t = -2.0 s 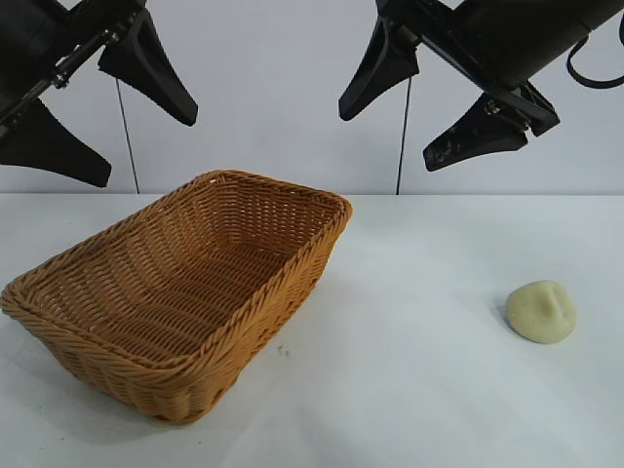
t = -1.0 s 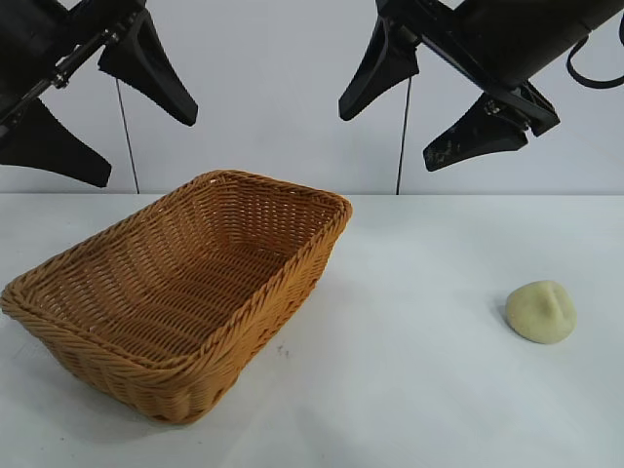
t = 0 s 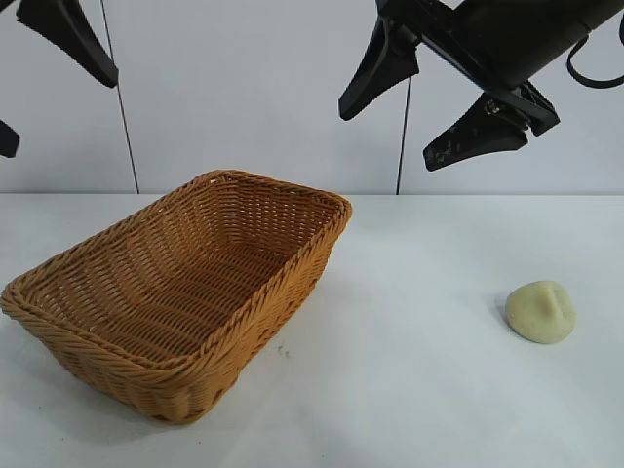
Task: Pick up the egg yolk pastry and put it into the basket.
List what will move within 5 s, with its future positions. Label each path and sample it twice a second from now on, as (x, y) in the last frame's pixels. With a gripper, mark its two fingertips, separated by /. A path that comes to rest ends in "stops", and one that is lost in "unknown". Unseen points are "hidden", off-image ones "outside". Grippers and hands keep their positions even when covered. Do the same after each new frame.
wicker basket: (180, 291) (180, 291) (180, 291) (180, 291) (182, 291) (219, 280) (255, 269) (276, 277) (277, 297) stops
left gripper: (113, 86)/(13, 155) (98, 169)/(5, 222) (97, 248)/(0, 297) (134, 343)/(35, 431) (103, 357)/(84, 393) (120, 323)/(97, 344) (136, 288)/(110, 295) (149, 281)/(120, 279) (165, 293)/(115, 295) (188, 278)/(91, 291) (145, 176)/(47, 186)

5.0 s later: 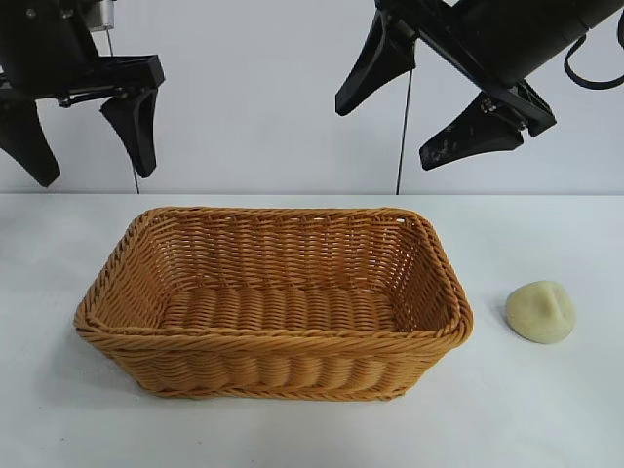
left gripper: (145, 176)/(47, 186) (56, 169)/(0, 178) (5, 186)/(0, 194) outside outside outside outside outside outside outside outside
right gripper: (339, 113)/(424, 166) (339, 113)/(424, 166) (339, 113)/(424, 166) (339, 113)/(424, 166) (339, 113)/(424, 166) (339, 113)/(424, 166) (339, 113)/(424, 166) (348, 124)/(434, 172) (433, 139)/(528, 163) (515, 181)/(605, 184) (527, 250)/(591, 254)

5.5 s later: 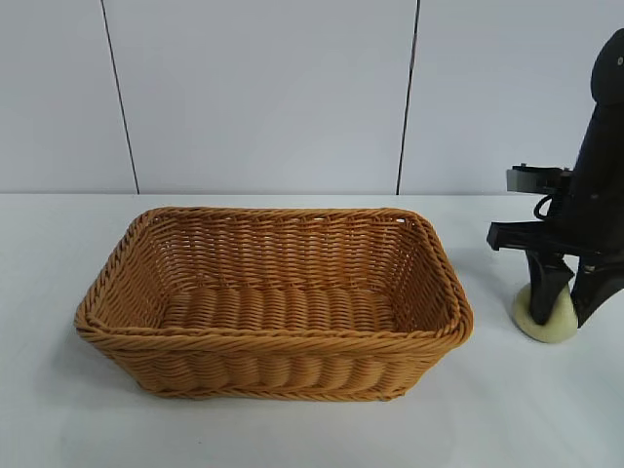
pale yellow egg yolk pastry: (545, 312) (552, 219) (474, 174) (291, 210) (270, 294) (267, 307) stops
right gripper: (539, 323)/(577, 326) (549, 232)/(573, 224) (471, 187)/(493, 177) (292, 229)/(312, 215) (265, 308)/(294, 290) (250, 262)/(327, 239) (332, 147)/(411, 133) (485, 128)/(566, 124) (533, 139)/(603, 137) (597, 197)/(620, 195) outside

